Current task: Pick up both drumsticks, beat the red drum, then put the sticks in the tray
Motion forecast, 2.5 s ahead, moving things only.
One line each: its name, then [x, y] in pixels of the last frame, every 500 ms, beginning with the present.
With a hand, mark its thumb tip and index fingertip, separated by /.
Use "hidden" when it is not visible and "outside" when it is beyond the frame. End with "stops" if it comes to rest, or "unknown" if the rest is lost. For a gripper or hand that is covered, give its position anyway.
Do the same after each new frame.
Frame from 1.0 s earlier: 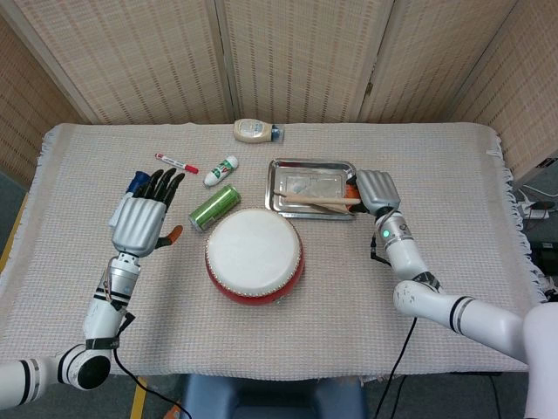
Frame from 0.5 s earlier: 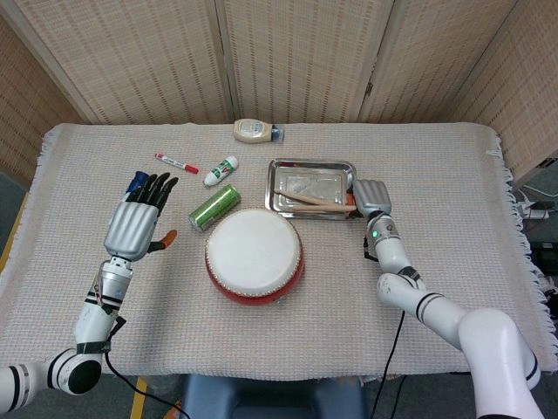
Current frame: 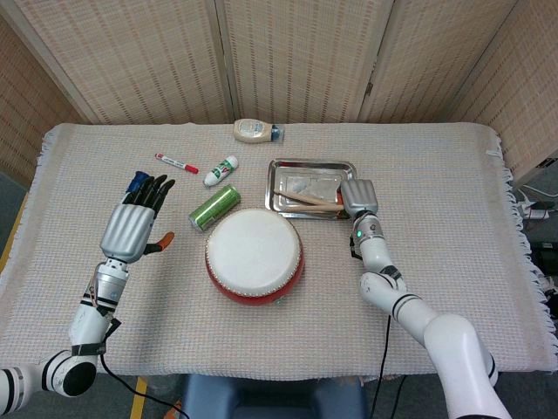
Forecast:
left robot hand: [172, 234]/[173, 181] [170, 235]/[172, 182] [170, 236]/[173, 182] [147, 233]/[146, 180] [104, 245]/[94, 192] [79, 266]/[66, 214]
right robot hand: [340, 212]/[340, 198] [335, 211]/[336, 196] [333, 210]/[331, 172] [342, 202]/[339, 158] [391, 225]/[388, 175] [443, 262]/[443, 204]

